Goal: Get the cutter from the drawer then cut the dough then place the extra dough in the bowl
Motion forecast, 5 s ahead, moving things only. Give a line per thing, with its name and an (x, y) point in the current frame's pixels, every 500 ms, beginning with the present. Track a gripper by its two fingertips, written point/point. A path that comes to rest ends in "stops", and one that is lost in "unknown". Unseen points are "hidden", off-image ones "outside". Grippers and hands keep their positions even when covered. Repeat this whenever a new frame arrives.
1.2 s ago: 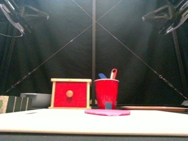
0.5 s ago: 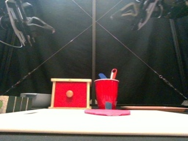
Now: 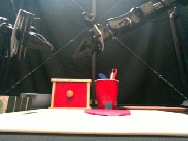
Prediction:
red drawer with wooden knob: (71, 95) (71, 95) (71, 95) (71, 95) (71, 95) (71, 95) (71, 95) (71, 95) (70, 95) (68, 94) (67, 93)
left gripper: (53, 49)/(53, 50) (58, 64)/(58, 64) (62, 80)/(62, 79) (64, 83)/(67, 80) (65, 87)/(71, 81) (63, 98)/(72, 90) (68, 99)/(76, 93) (69, 99)/(75, 94) (68, 99)/(74, 93) (67, 98)/(73, 92) (67, 98)/(73, 92)
right gripper: (73, 57)/(74, 58) (71, 67)/(72, 68) (69, 77)/(70, 78) (69, 79)/(70, 80) stops

